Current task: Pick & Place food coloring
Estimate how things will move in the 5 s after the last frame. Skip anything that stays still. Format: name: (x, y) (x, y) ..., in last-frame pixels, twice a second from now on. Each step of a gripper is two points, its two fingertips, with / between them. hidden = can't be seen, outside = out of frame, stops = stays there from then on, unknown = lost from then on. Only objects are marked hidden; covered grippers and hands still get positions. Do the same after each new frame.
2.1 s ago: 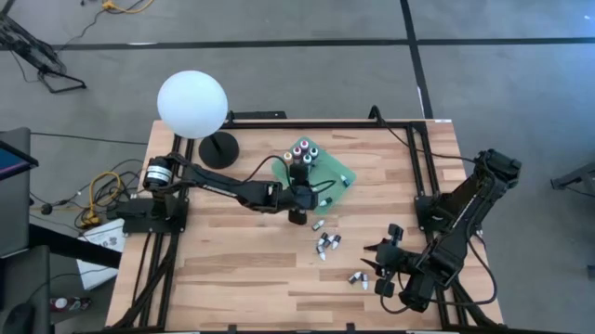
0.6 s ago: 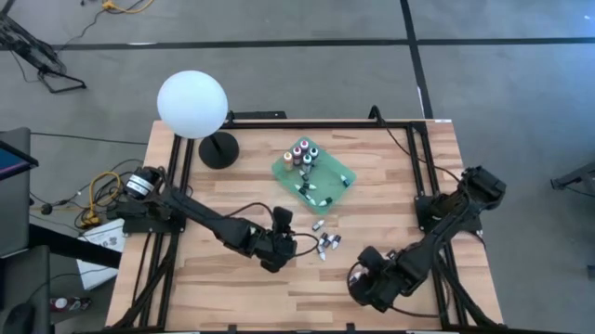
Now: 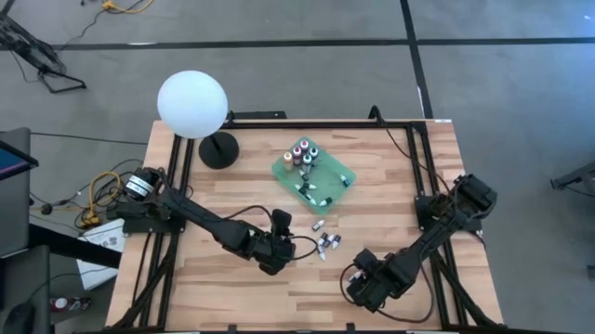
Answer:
robot's left gripper: (293, 235)/(291, 243) (292, 236)/(290, 244) (292, 236)/(290, 244) (292, 236)/(290, 244) (292, 235)/(290, 243) (280, 212)/(281, 220) (255, 205)/(259, 212) (245, 210)/(249, 217) (245, 210)/(249, 217) (245, 210)/(249, 217) (261, 213)/(264, 220)
robot's right gripper: (362, 284)/(370, 277) (363, 280)/(370, 274) (362, 276)/(366, 272) (364, 274)/(367, 271) (361, 260)/(364, 256) (338, 225)/(340, 221) (334, 203)/(336, 199) (328, 188)/(330, 184) (324, 183)/(326, 179) (323, 183)/(327, 176) (329, 191)/(333, 181)

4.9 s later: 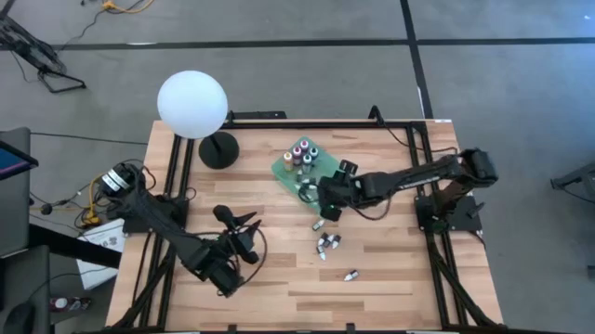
robot's left gripper: (256, 212)/(259, 219) (286, 222)/(287, 229) (298, 225)/(298, 232) (302, 228)/(302, 235) (312, 228)/(312, 235) (313, 224)/(315, 230) (313, 221)/(315, 233) (315, 223)/(318, 235) stops
robot's right gripper: (325, 191)/(329, 181) (347, 199)/(353, 189) (363, 215)/(369, 205) (368, 223)/(373, 213) (369, 226)/(374, 216) (371, 230)/(375, 221) stops

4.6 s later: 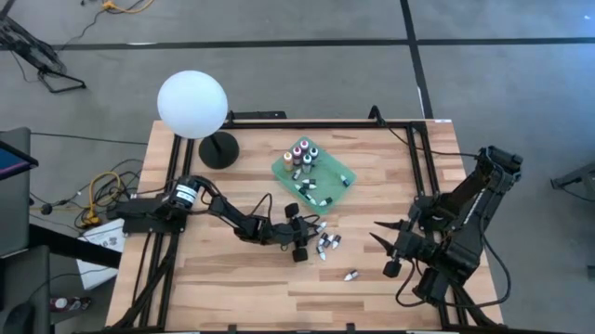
small food coloring bottle: (321, 226) (320, 225) (320, 225) (321, 225) (321, 226) (320, 215) (319, 195) (318, 185) (318, 188) (319, 196) (320, 194)
robot's left gripper: (316, 224)/(317, 231) (315, 226)/(317, 232) (316, 222)/(318, 232) (316, 222)/(317, 228) (315, 223)/(316, 228) (317, 228)/(318, 233) (312, 195)/(314, 200) (313, 185)/(314, 190) (312, 181)/(314, 188) (312, 203)/(312, 211) (303, 242)/(301, 251)
robot's right gripper: (371, 232)/(374, 223) (370, 232)/(374, 223) (370, 233)/(374, 224) (369, 229)/(373, 220) (369, 229)/(373, 220) (369, 229)/(373, 220) (369, 229)/(373, 220) (369, 229)/(373, 220) (369, 229)/(373, 220) (367, 239)/(371, 230) (356, 277)/(356, 267)

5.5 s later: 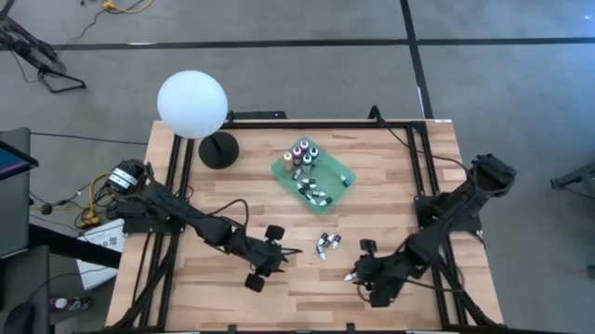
small food coloring bottle: (351, 276) hidden hidden hidden hidden hidden hidden hidden hidden hidden (316, 180)
robot's left gripper: (288, 262)/(285, 270) (281, 267)/(278, 275) (280, 267)/(277, 275) (280, 266)/(276, 274) (280, 266)/(276, 274) (279, 266)/(276, 274) (276, 263)/(273, 271) (276, 263)/(273, 271) (277, 261)/(274, 269) (279, 255)/(277, 263) (301, 255)/(298, 262)
robot's right gripper: (353, 282)/(352, 273) (355, 285)/(353, 276) (354, 281)/(352, 272) (355, 280)/(353, 272) (354, 279)/(353, 273) (351, 276)/(350, 271) (339, 244)/(339, 239) (328, 195)/(329, 190) (325, 187)/(326, 183) (324, 190)/(326, 180) (343, 204)/(346, 194)

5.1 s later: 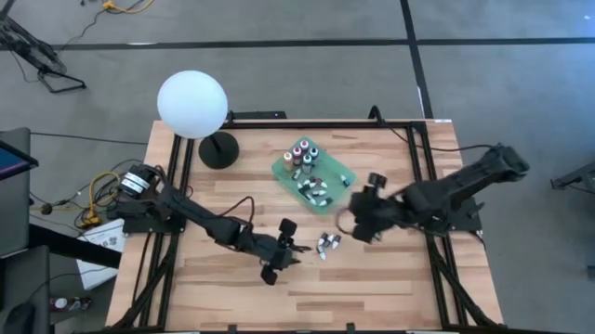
small food coloring bottle: (321, 252) (321, 252) hidden hidden hidden hidden hidden hidden hidden (322, 205) (322, 201)
robot's left gripper: (303, 253)/(300, 261) (319, 251)/(313, 261) (326, 249)/(319, 259) (325, 246)/(318, 256) (323, 246)/(316, 255) (321, 248)/(316, 255) (319, 250)/(316, 254) (315, 254)/(312, 259) (313, 243)/(310, 248) (314, 203)/(313, 208) (315, 188)/(314, 194)
robot's right gripper: (348, 207)/(351, 196) (360, 223)/(364, 211) (363, 232)/(366, 220) stops

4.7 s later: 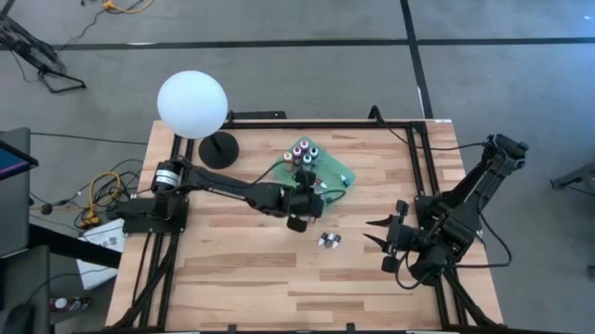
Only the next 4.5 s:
robot's left gripper: (314, 194)/(313, 199) (315, 187)/(314, 192) (315, 188)/(314, 195) (308, 191)/(306, 200) (291, 209)/(288, 218) (266, 211)/(266, 221) (256, 222)/(255, 232) (254, 226)/(253, 236) stops
robot's right gripper: (364, 233)/(366, 224) (364, 233)/(366, 224) (364, 233)/(366, 224) (360, 232)/(363, 223) (346, 234)/(348, 225) (336, 245)/(336, 236) (335, 247)/(333, 239) (337, 248)/(334, 240) (337, 245)/(334, 238) (340, 241)/(338, 234)

